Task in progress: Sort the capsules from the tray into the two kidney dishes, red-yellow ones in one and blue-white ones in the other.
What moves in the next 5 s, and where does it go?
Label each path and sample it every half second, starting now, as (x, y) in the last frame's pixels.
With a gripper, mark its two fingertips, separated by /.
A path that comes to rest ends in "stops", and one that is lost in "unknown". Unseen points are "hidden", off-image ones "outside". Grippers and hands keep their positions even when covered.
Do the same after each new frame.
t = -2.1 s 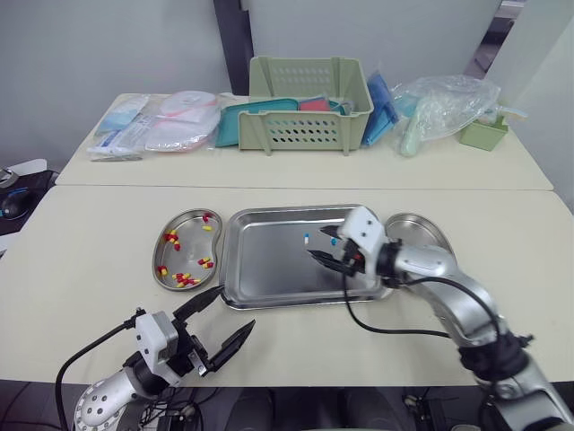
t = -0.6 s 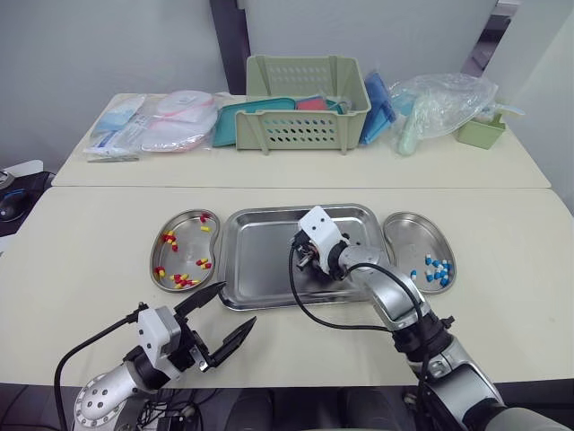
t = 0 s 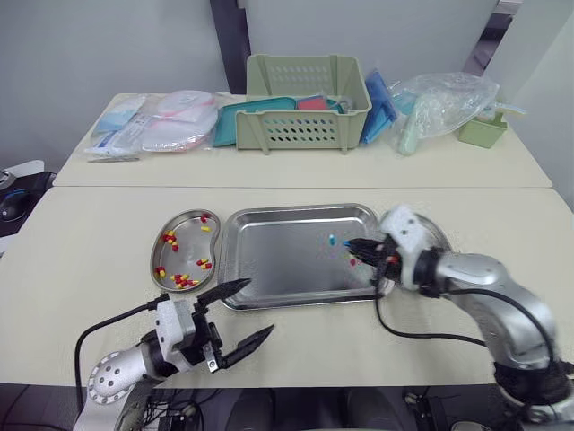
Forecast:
blue-white capsule: (346, 243) (398, 260) (430, 270) (430, 270) (430, 270) (430, 270) (430, 270) (430, 270) (430, 270) hidden hidden
left gripper: (251, 279)/(274, 324) (263, 285)/(285, 334) (246, 284)/(270, 331) (124, 268)/(166, 291) (39, 290)/(91, 295) (56, 329)/(103, 338) (146, 310)/(182, 336) (212, 295)/(241, 333) (233, 291)/(261, 332) (239, 292)/(265, 333) (244, 290)/(270, 331)
right gripper: (346, 247)/(348, 241) (395, 253)/(404, 246) (430, 258)/(449, 247) (457, 266)/(474, 248) (481, 286)/(498, 260) (493, 309)/(513, 276) (494, 309)/(514, 277) (497, 310)/(519, 278) (462, 295)/(483, 259) (376, 268)/(392, 239) (333, 249)/(347, 235)

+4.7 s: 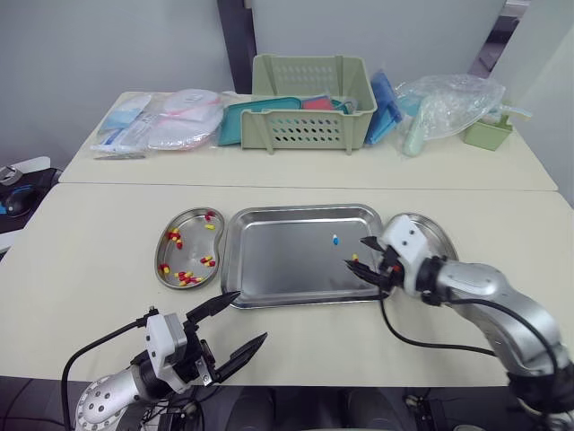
blue-white capsule: (335, 240) hidden hidden hidden (437, 251) (431, 260) (418, 265) (412, 263) stops
left gripper: (241, 292)/(267, 332) (246, 288)/(273, 330) (246, 290)/(273, 331) (253, 292)/(277, 337) (268, 291)/(287, 344) (277, 291)/(292, 346) (266, 284)/(285, 334) (177, 256)/(211, 286) (75, 296)/(119, 308) (53, 336)/(97, 343) (77, 333)/(119, 343)
right gripper: (344, 260)/(361, 240) (326, 242)/(337, 232) (331, 243)/(337, 235) (341, 236)/(344, 230) (400, 245)/(403, 240) (430, 257)/(439, 252) (425, 260)/(447, 246) (440, 262)/(467, 235) (472, 291)/(491, 255) (474, 317)/(487, 274) (424, 323)/(439, 281)

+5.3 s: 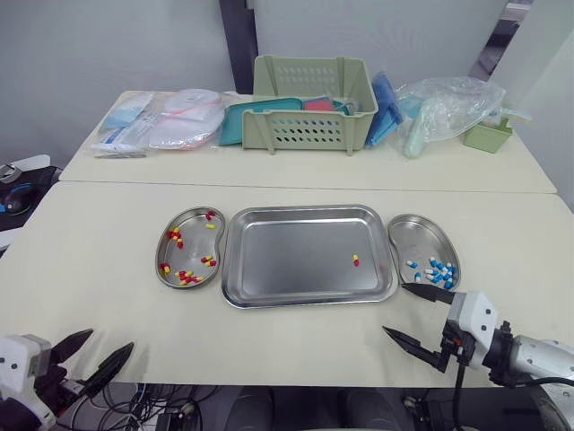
red-yellow capsule: (356, 260) (361, 261) (356, 260) (356, 260) (356, 260) hidden hidden hidden hidden (167, 239) (166, 239)
left gripper: (93, 329)/(135, 342) (221, 257)/(248, 290) (315, 242)/(335, 278) (348, 241)/(360, 267) (361, 247)/(371, 272) (366, 249)/(372, 264) (371, 233)/(375, 242) (290, 221)/(293, 227) (188, 219)/(197, 221) (156, 221)/(187, 227) (119, 240)/(160, 246)
right gripper: (382, 326)/(401, 285) (389, 330)/(408, 291) (389, 334)/(409, 296) (386, 332)/(406, 295) (386, 336)/(407, 298) (382, 333)/(404, 295) (378, 327)/(401, 290) (364, 327)/(381, 285) (346, 320)/(358, 276) (344, 320)/(354, 275) (375, 305)/(386, 262)

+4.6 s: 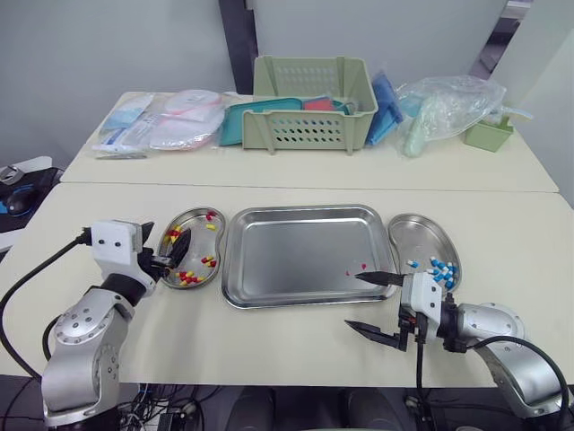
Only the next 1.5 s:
left gripper: (153, 222)/(190, 228) (111, 245)/(152, 251) (68, 268)/(115, 273) (26, 292)/(77, 295)
right gripper: (344, 321)/(354, 276) (382, 301)/(394, 258) (420, 280)/(434, 241) (458, 260)/(474, 224)

